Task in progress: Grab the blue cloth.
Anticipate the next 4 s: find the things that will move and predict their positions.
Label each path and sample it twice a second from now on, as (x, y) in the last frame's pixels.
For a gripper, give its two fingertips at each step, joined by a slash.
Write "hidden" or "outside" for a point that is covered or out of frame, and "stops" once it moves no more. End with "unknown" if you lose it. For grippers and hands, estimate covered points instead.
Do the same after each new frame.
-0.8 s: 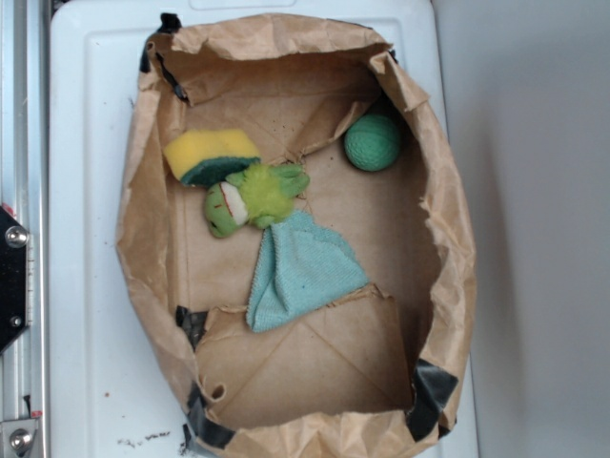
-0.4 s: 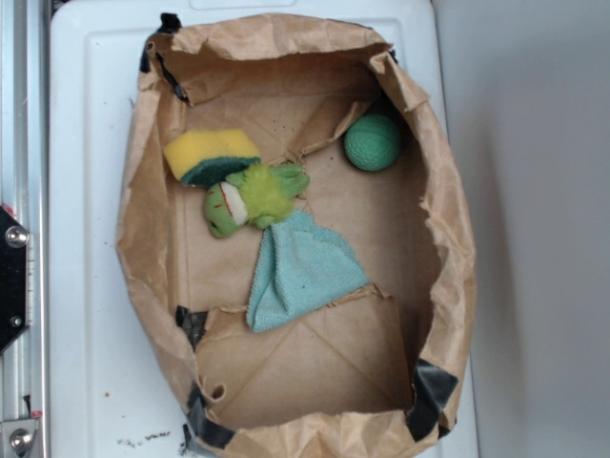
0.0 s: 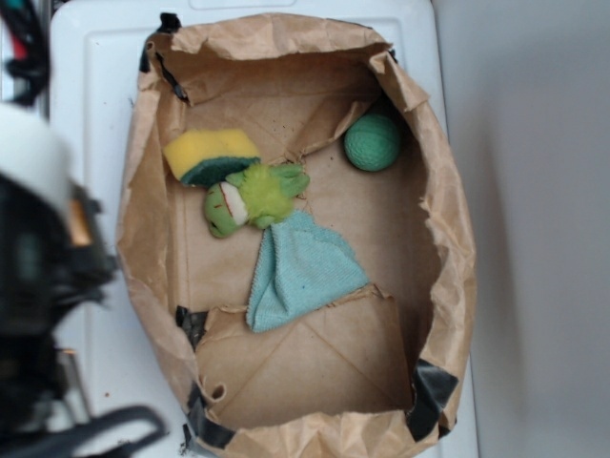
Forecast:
light blue cloth: (301, 272) (301, 272) (301, 272) (301, 272) (301, 272) (301, 272) (304, 272) (308, 267) (315, 240)
black robot gripper: (97, 218)/(72, 355) (179, 213)/(157, 335) (226, 218)/(206, 329) (244, 238)/(224, 340) (272, 250)/(254, 341) (293, 253)/(276, 333) (303, 265)/(292, 313) (314, 266)/(309, 285) (340, 218)/(335, 238)

